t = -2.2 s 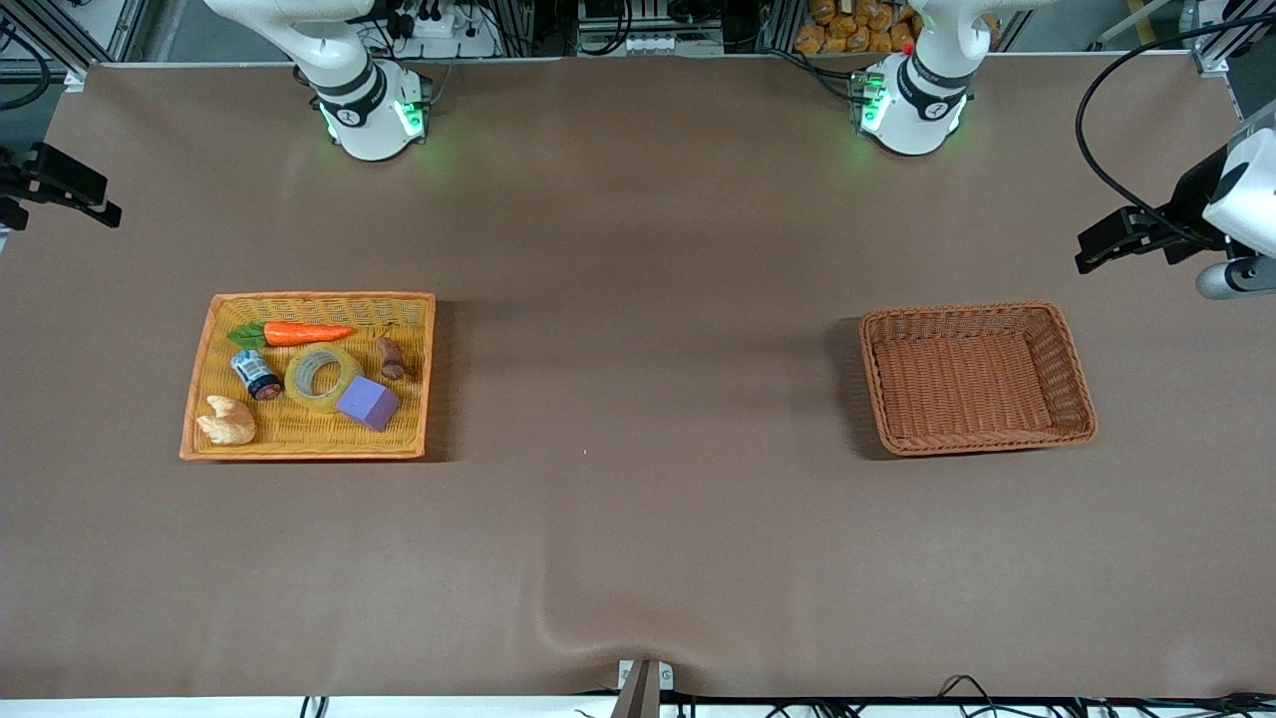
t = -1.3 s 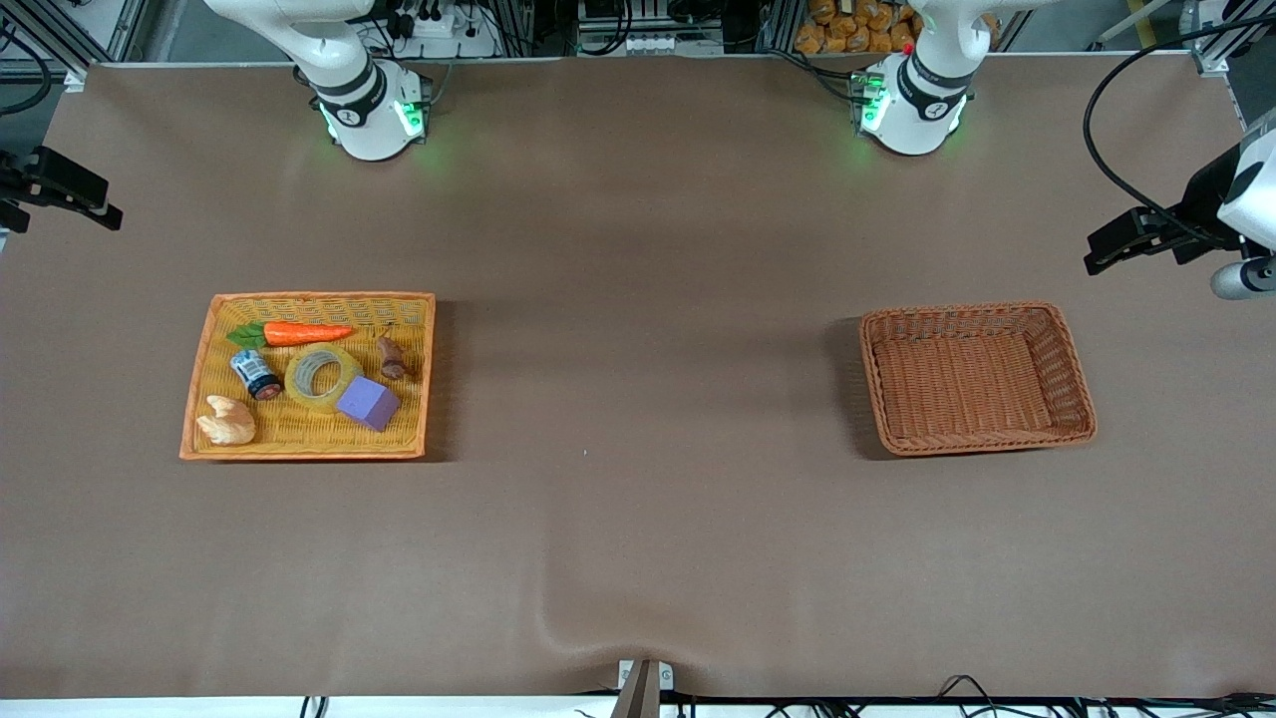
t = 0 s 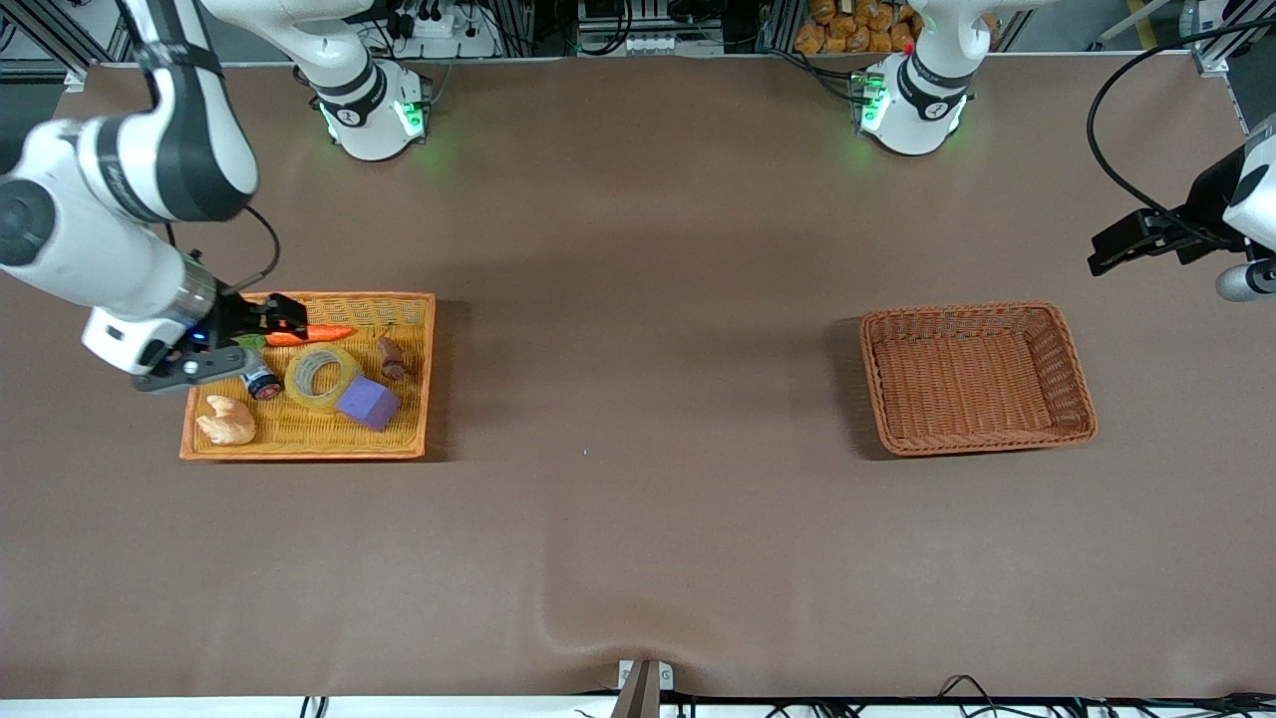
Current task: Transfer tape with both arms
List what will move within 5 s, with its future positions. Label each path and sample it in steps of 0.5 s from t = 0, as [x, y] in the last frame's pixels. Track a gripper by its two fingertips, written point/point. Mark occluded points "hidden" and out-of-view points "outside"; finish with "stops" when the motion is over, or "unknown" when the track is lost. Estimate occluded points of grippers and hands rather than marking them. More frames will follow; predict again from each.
yellow tape roll: [323, 377] [323, 377] [323, 377] [324, 376] [323, 373] [330, 364] [416, 347] [593, 323] [672, 340] [698, 345] [698, 345]
robot's left gripper: [1095, 269]/[1176, 257] [1103, 269]/[1183, 257] [1103, 270]/[1182, 257] [1102, 270]/[1182, 257] [1101, 271]/[1181, 258] [1101, 271]/[1180, 258] [1101, 271]/[1180, 258] [1101, 271]/[1180, 258] [1098, 273]/[1177, 260] [1090, 274]/[1168, 262] [990, 274]/[1067, 271]
robot's right gripper: [236, 349]/[299, 333] [266, 386]/[316, 357] [281, 423]/[322, 386] [285, 413]/[318, 375] [301, 395]/[310, 385] [283, 392]/[291, 381] [392, 373]/[403, 363] [565, 337]/[578, 332] [656, 336]/[668, 336] [664, 343]/[676, 344] [640, 351]/[689, 356]

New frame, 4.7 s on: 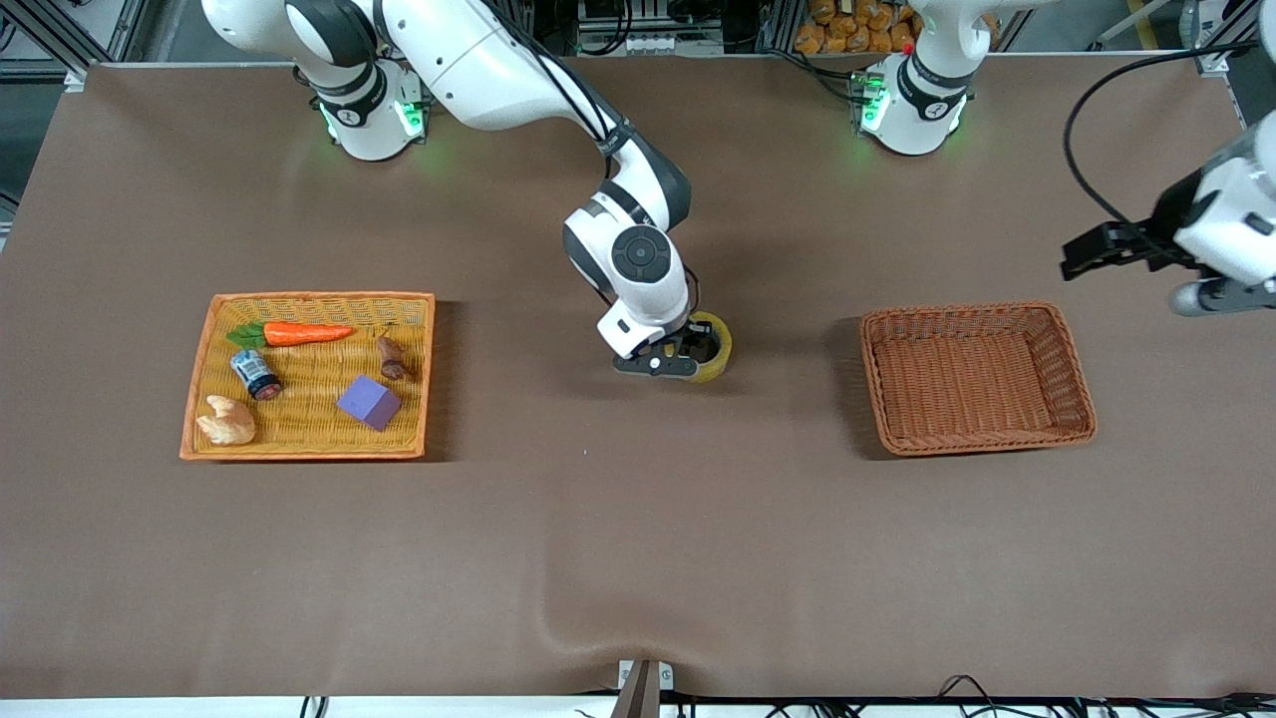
yellow tape roll: [698, 345] [698, 345] [698, 345] [698, 345] [697, 346] [696, 347] [716, 358] [795, 361] [899, 360] [953, 357] [992, 357]
robot's left gripper: [1067, 274]/[1145, 264] [924, 277]/[998, 280] [782, 294]/[844, 296] [697, 312]/[752, 309] [697, 341]/[747, 338] [707, 352]/[739, 350] [720, 359]/[732, 358] [784, 355]/[798, 352] [944, 357]/[959, 355] [1035, 353]/[1049, 352] [1018, 355]/[1030, 354]
robot's right gripper: [660, 346]/[685, 347] [602, 346]/[660, 354] [472, 348]/[535, 353] [324, 317]/[399, 322] [169, 286]/[246, 293] [98, 256]/[177, 260] [84, 254]/[167, 251] stops

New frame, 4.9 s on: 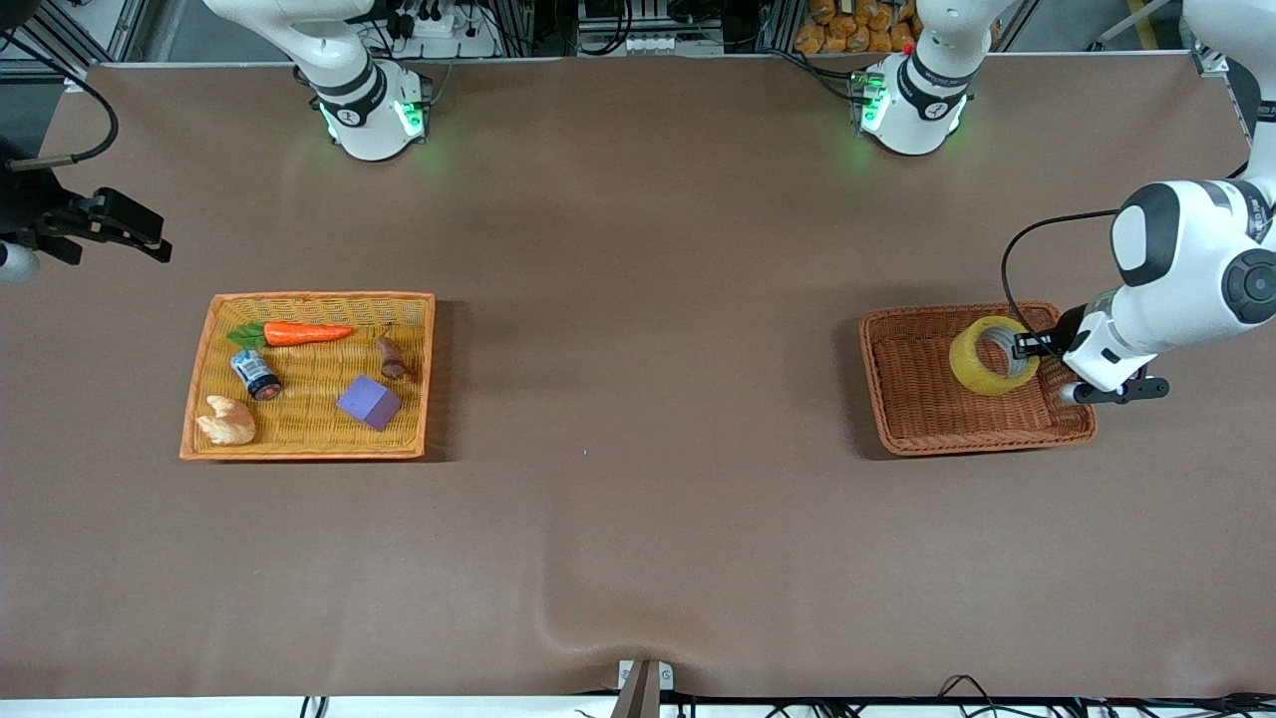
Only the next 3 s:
yellow tape roll: [993, 355] [990, 364] [988, 372] stops
robot's left gripper: [1018, 354]/[1031, 353] [1017, 366]/[1029, 364] [1006, 382]/[1031, 382] [1029, 380]/[1089, 381] [1087, 324]/[1166, 318] [1128, 283]/[1220, 278] [1123, 268]/[1219, 264]

